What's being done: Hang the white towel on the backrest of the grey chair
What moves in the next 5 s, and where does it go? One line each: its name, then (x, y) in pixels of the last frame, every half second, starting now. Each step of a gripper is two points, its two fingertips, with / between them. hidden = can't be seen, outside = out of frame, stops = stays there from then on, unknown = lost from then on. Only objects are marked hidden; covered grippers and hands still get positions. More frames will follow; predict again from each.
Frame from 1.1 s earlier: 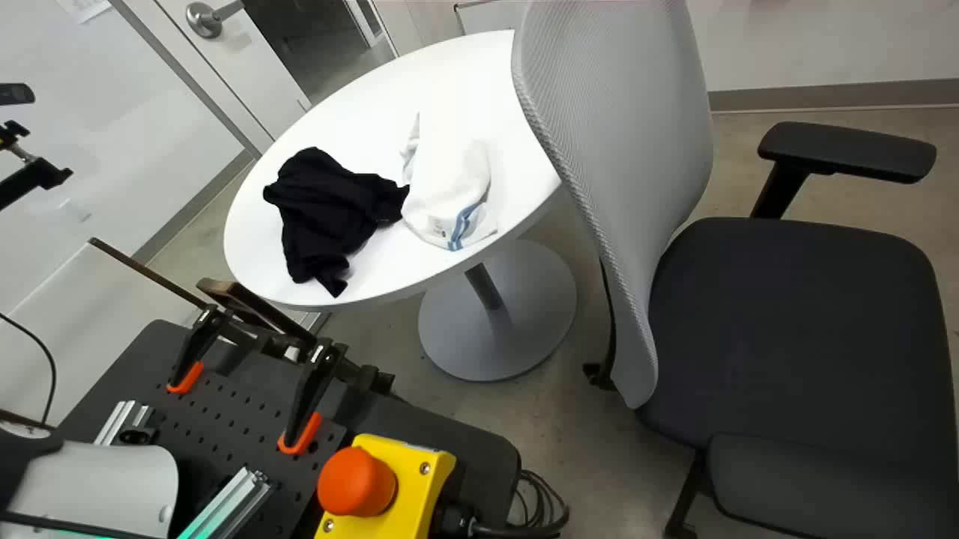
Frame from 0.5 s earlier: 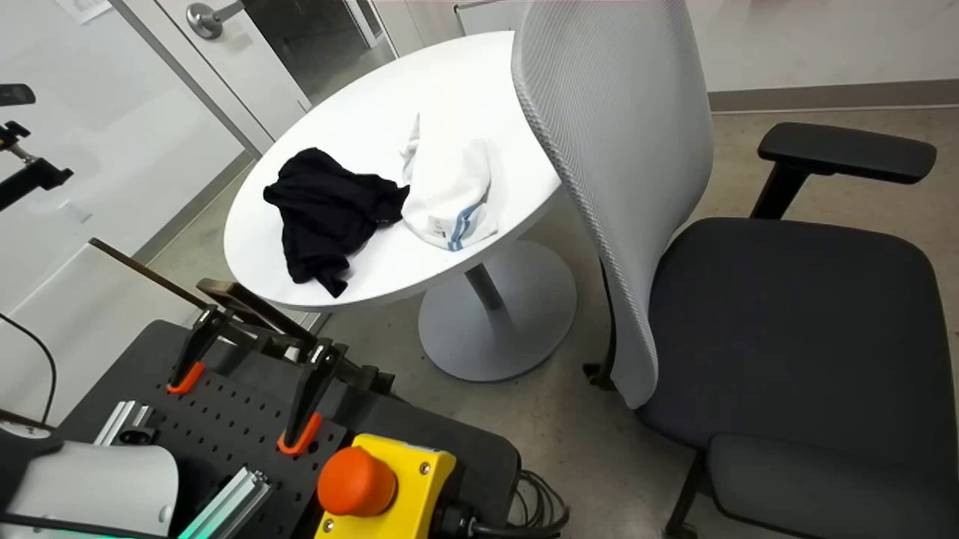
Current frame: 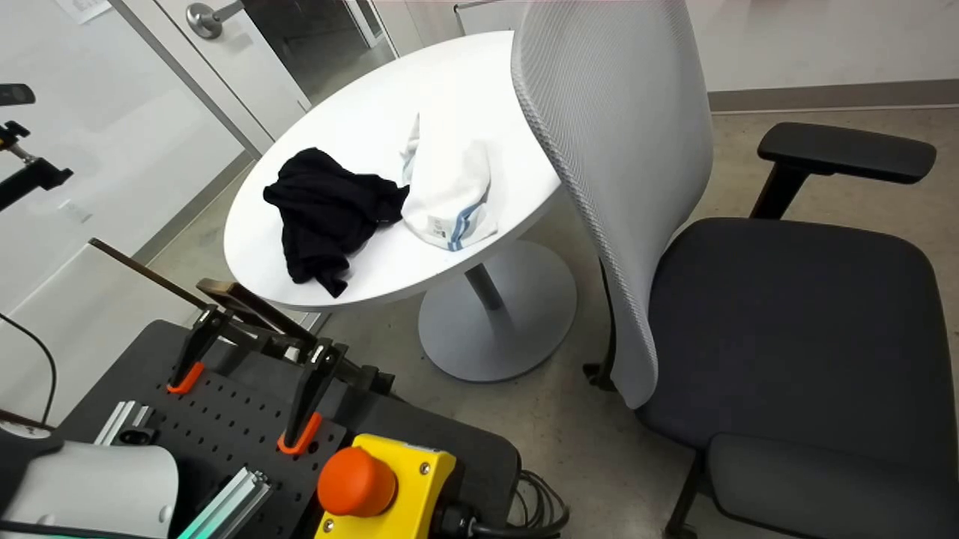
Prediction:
gripper: outside outside (349, 48)/outside (398, 99)/(386, 47) (423, 100)/(412, 51) (433, 141)/(425, 89) (461, 173)/(459, 118) (458, 201)/(462, 153) (458, 214)/(463, 171) (466, 222)/(470, 183) (474, 212)/(476, 196)

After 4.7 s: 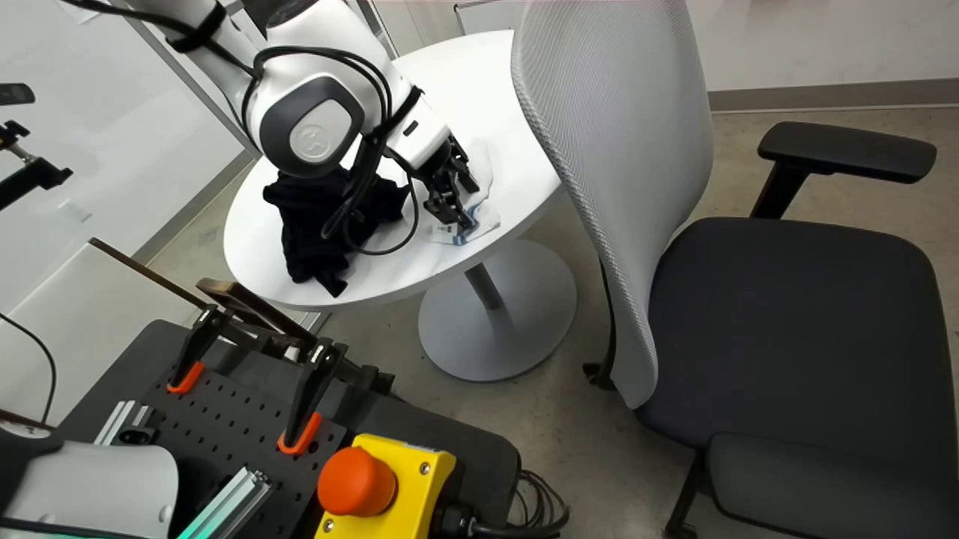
white towel with blue stripe: (451, 189) (454, 184) (446, 149) (437, 110) (447, 67) (459, 27) (487, 24) (513, 21) (525, 22) (539, 29) (596, 72)
gripper: (470, 220)/(473, 188) (475, 206)/(476, 198) (475, 165)/(475, 162) (439, 63)/(438, 59) outside outside outside outside outside outside outside

